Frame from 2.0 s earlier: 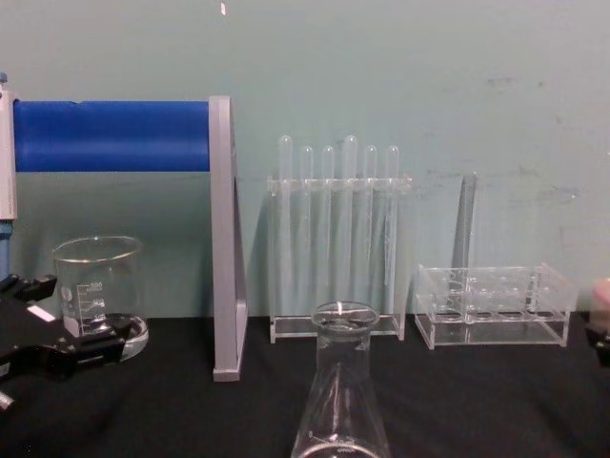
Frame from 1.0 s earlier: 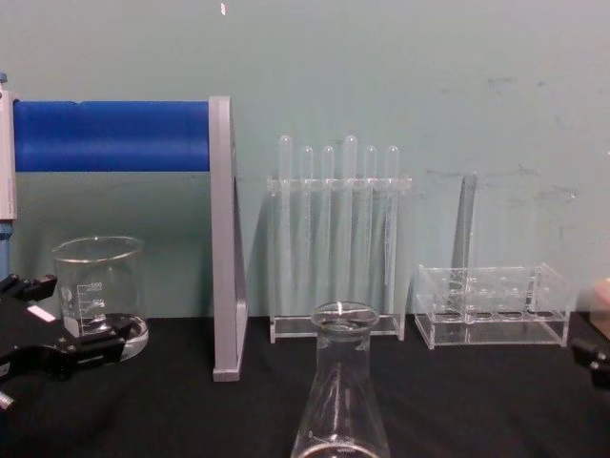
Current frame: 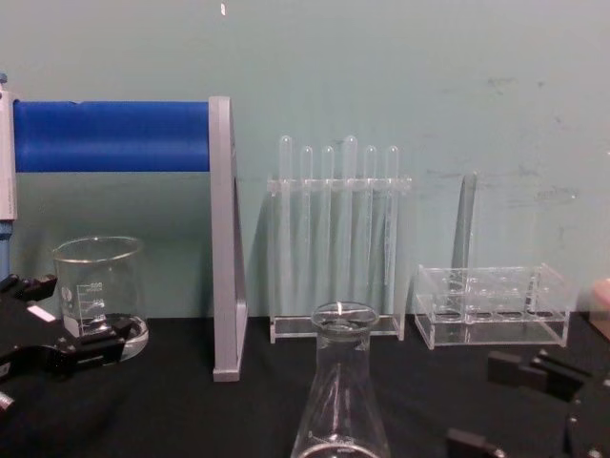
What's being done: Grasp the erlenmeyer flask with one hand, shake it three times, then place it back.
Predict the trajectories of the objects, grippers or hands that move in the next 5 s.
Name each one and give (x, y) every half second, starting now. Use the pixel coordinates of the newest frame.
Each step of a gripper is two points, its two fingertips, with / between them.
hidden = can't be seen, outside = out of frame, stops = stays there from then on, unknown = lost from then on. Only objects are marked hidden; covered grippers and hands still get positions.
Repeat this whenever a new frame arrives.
glass erlenmeyer flask: (341, 412) (341, 412) (341, 412) (341, 412) (341, 412) (341, 412) (341, 412) (342, 411) (362, 368) (415, 283) (477, 229)
robot's right gripper: (454, 440)/(494, 363) (385, 418)/(429, 352) (330, 394)/(377, 336) (305, 383)/(352, 328) (303, 380)/(350, 326) (303, 380)/(351, 326) (308, 370)/(343, 331) (316, 362)/(338, 337) (328, 320)/(351, 301) (406, 183)/(437, 175) (476, 142)/(513, 137)

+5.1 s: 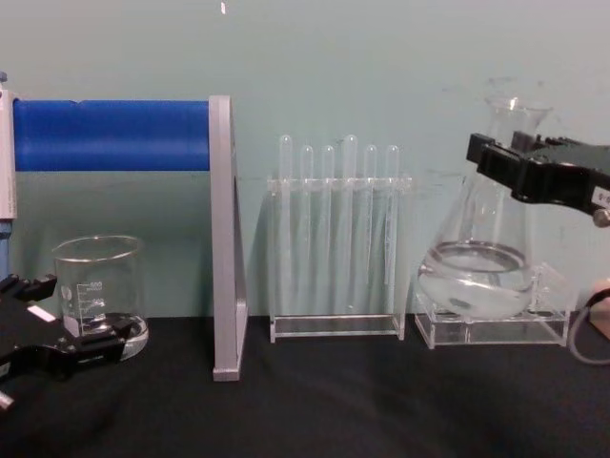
glass erlenmeyer flask: (490, 218) (468, 229) (335, 268) (266, 298) (405, 274) (545, 250) (531, 252) (416, 272) (326, 281) (417, 256) (582, 246)
robot's right gripper: (479, 144)/(516, 139) (456, 155)/(492, 149) (314, 182)/(349, 169) (238, 207)/(275, 189) (385, 173)/(419, 163) (568, 163)/(608, 157) (567, 173)/(608, 165) (408, 191)/(445, 180) (300, 201)/(337, 187) (398, 181)/(434, 171) (570, 175)/(608, 168)

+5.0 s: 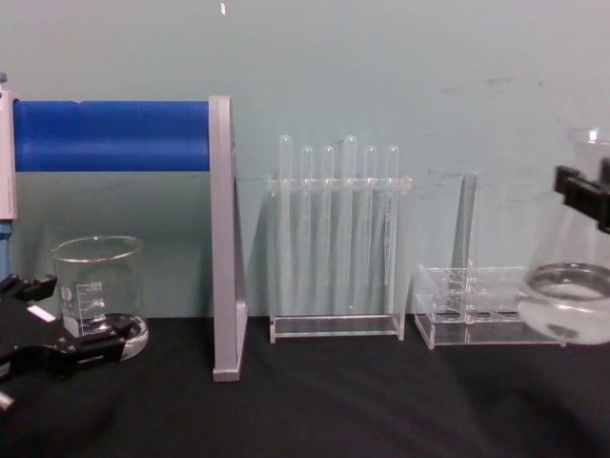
glass erlenmeyer flask: (582, 246) (487, 271) (391, 296) (344, 302) (456, 274) (566, 254) (510, 270) (389, 298) (358, 307) (363, 321) (368, 343)
robot's right gripper: (570, 175)/(608, 168) (558, 182)/(597, 173) (372, 217)/(407, 203) (300, 227)/(336, 210) (435, 188)/(471, 178) (578, 182)/outside (500, 192)/(538, 182) (348, 221)/(383, 208) (330, 224)/(364, 210) (340, 240)/(372, 224) (343, 266)/(371, 249)

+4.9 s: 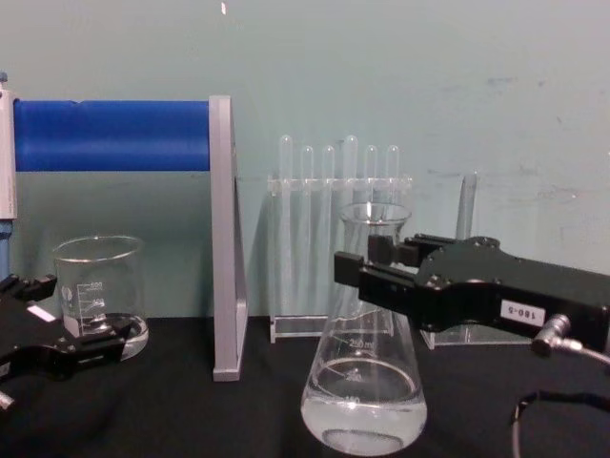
glass erlenmeyer flask: (368, 340) (367, 355) (355, 374) (350, 390) (343, 399) (338, 406) stops
robot's right gripper: (342, 261)/(371, 244) (342, 279)/(369, 261) (329, 302)/(354, 284) (323, 322)/(347, 303) (314, 335)/(338, 314) (309, 346)/(333, 324) (309, 350)/(333, 328) (309, 351)/(333, 329) (309, 352)/(333, 329) (298, 363)/(344, 320) (296, 366)/(347, 318)

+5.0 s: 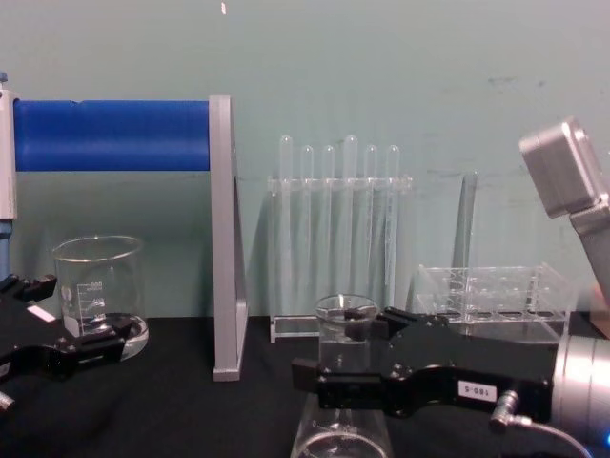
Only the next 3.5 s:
robot's right gripper: (296, 366)/(347, 318) (306, 375)/(357, 324) (364, 400)/(412, 346) (428, 365)/(484, 326) (422, 283)/(491, 258) (445, 290)/(517, 272) (460, 331)/(532, 312) (462, 356)/(534, 336)

